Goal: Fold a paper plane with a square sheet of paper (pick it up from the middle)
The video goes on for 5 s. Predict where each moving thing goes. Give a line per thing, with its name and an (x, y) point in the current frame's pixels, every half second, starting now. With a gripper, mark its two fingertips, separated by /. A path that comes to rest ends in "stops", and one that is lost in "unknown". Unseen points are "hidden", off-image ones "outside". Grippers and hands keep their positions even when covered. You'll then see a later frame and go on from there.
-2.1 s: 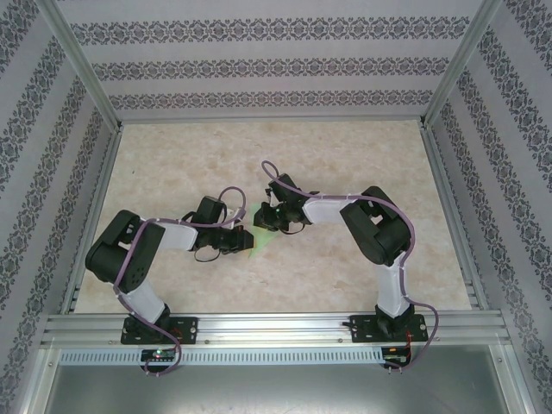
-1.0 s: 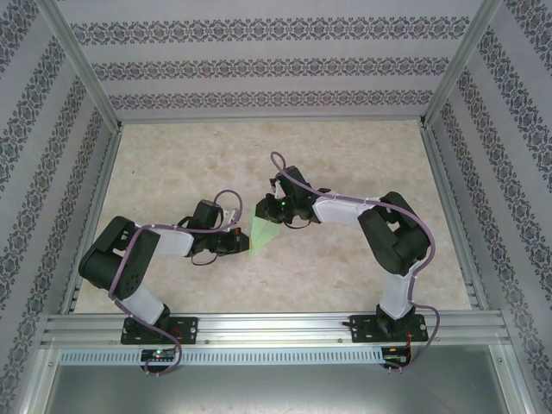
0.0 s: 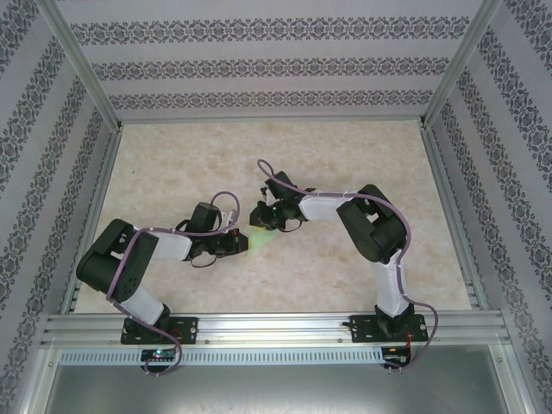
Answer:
robot's left gripper: (249, 247)/(250, 247) (242, 242)/(245, 241) (254, 240)/(254, 240) (253, 248)/(253, 248) (250, 251)/(250, 251) (241, 260)/(242, 260) (245, 244)/(246, 243) (254, 244)/(255, 243) stops

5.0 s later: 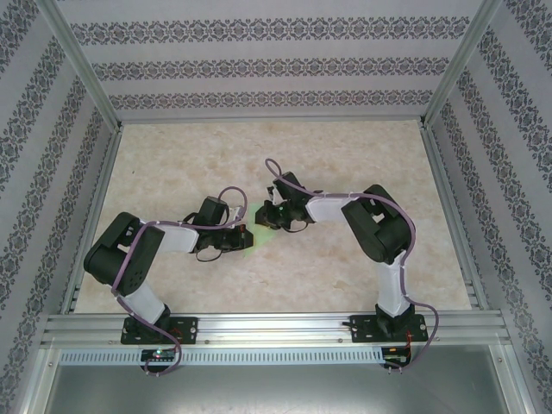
robot's left gripper: (254, 244)/(254, 244) (254, 245)/(254, 245) (254, 245)/(254, 244) (254, 245)/(254, 245) (254, 245)/(254, 245) (254, 245)/(254, 245) (254, 245)/(254, 245) (254, 245)/(254, 245) (255, 229)/(256, 229) (252, 248)/(254, 248) (240, 264)/(242, 263)
robot's right gripper: (256, 223)/(258, 224) (269, 201)/(271, 203) (272, 189)/(275, 191) (257, 220)/(259, 221) (268, 212)/(270, 212) (279, 199)/(281, 200) (261, 205)/(263, 206) (257, 216)/(259, 217) stops

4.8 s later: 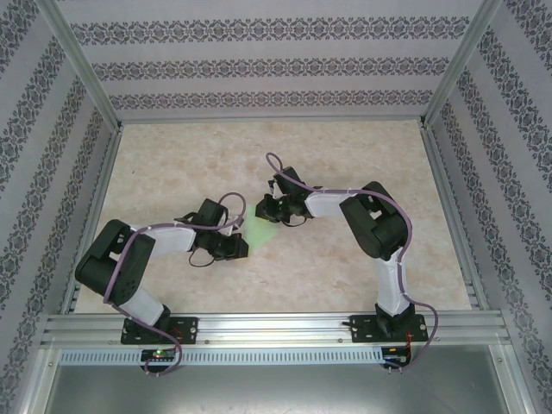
robot's left gripper: (247, 257)/(249, 256) (237, 250)/(240, 250) (246, 234)/(252, 233) (244, 235)/(251, 234) stops
robot's right gripper: (256, 216)/(258, 217) (255, 215)/(260, 217) (271, 213)/(279, 217) (268, 223)/(276, 227) (269, 228)/(278, 232) (269, 228)/(277, 233) (269, 228)/(277, 233) (268, 229)/(276, 234) (266, 227)/(274, 232) (264, 226)/(272, 231) (262, 224)/(270, 230)

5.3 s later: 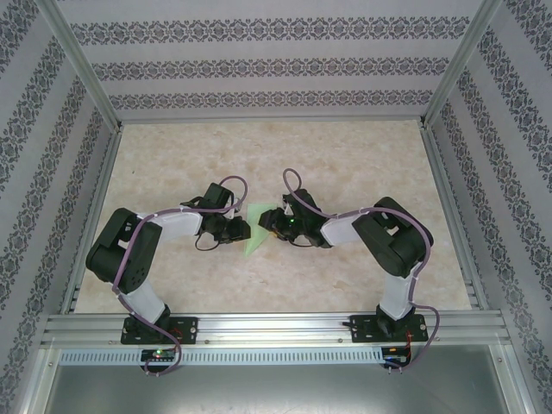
light green folded paper: (260, 224) (259, 224) (266, 225) (308, 228) (284, 240) (268, 242) stops
robot's left gripper: (245, 239)/(250, 238) (245, 239)/(250, 238) (246, 244)/(253, 242) (214, 224)/(224, 221) (184, 226)/(197, 221) (188, 231)/(200, 226) (214, 237)/(225, 233) (227, 240)/(239, 236) (235, 240)/(248, 237) (246, 248)/(260, 243) (255, 246)/(265, 242)
robot's right gripper: (258, 224)/(265, 229) (258, 224)/(260, 226) (265, 223)/(265, 223) (310, 208)/(311, 208) (279, 237)/(283, 234) (252, 241)/(271, 236) (273, 242)/(273, 242) (277, 244)/(278, 244) (282, 248)/(283, 248) stops

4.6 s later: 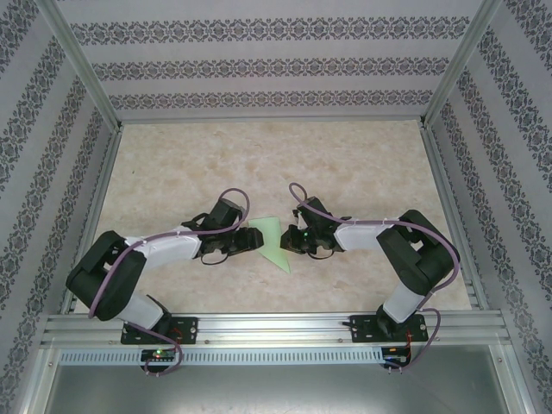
light green folded paper: (270, 241) (270, 241) (270, 241) (273, 238) (273, 237) (273, 235) (273, 234) (271, 232) (269, 231) stops
robot's left gripper: (247, 248)/(261, 243) (257, 245)/(265, 242) (265, 241)/(267, 240) (268, 237)/(268, 237) (267, 237)/(268, 237) (268, 237)/(268, 236) (268, 236)/(269, 235) (268, 236)/(269, 236) (256, 237)/(269, 233) (248, 227)/(263, 222) (257, 233)/(268, 230)
robot's right gripper: (281, 247)/(282, 247) (281, 246)/(282, 247) (280, 246)/(282, 247) (282, 239)/(289, 240) (280, 260)/(289, 256) (270, 260)/(277, 254) (274, 258)/(279, 253) (277, 254)/(277, 254) (276, 256)/(276, 256) (272, 252)/(272, 252) (270, 248)/(270, 248)

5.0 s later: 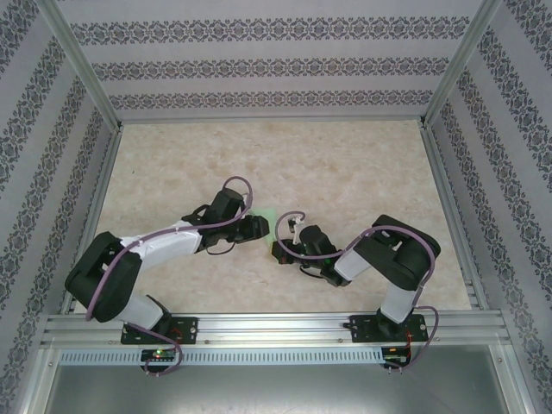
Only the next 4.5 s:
robot's left gripper: (258, 233)/(268, 230) (268, 229)/(277, 226) (269, 230)/(279, 227) (270, 229)/(279, 227) (269, 225)/(281, 222) (271, 227)/(282, 225) (273, 230)/(284, 228) (273, 231)/(284, 229) (269, 221)/(281, 219) (271, 227)/(282, 224)

